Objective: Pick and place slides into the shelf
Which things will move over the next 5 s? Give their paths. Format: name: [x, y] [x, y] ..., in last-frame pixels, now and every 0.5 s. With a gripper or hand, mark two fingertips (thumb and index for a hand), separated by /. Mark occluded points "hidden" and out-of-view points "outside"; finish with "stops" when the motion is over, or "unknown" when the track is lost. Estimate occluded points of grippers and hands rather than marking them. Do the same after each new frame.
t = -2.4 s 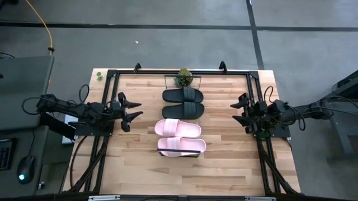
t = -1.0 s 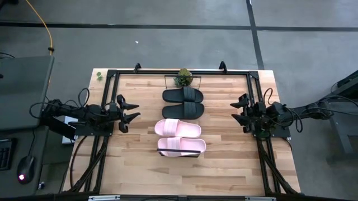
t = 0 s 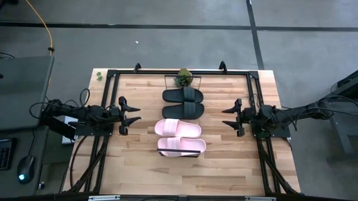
robot's left gripper: [140, 111]/[141, 117] [141, 111]/[142, 118] [141, 113]/[142, 120] [143, 118]/[142, 125] [142, 122]/[140, 129] [142, 121]/[141, 128] [141, 118]/[140, 125] stops
robot's right gripper: [221, 121]/[221, 112] [220, 122]/[220, 113] [220, 126]/[220, 118] [221, 128]/[220, 119] [221, 129]/[220, 121] [221, 129]/[220, 120] [221, 128]/[220, 120] [220, 125]/[220, 117] stops

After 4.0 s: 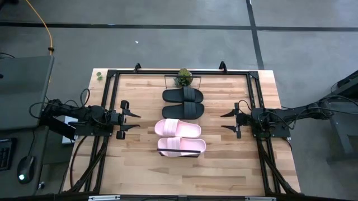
human hand: outside outside outside outside outside outside outside outside [3, 172]/[13, 162] [11, 170]/[22, 160] [12, 170]/[23, 159]

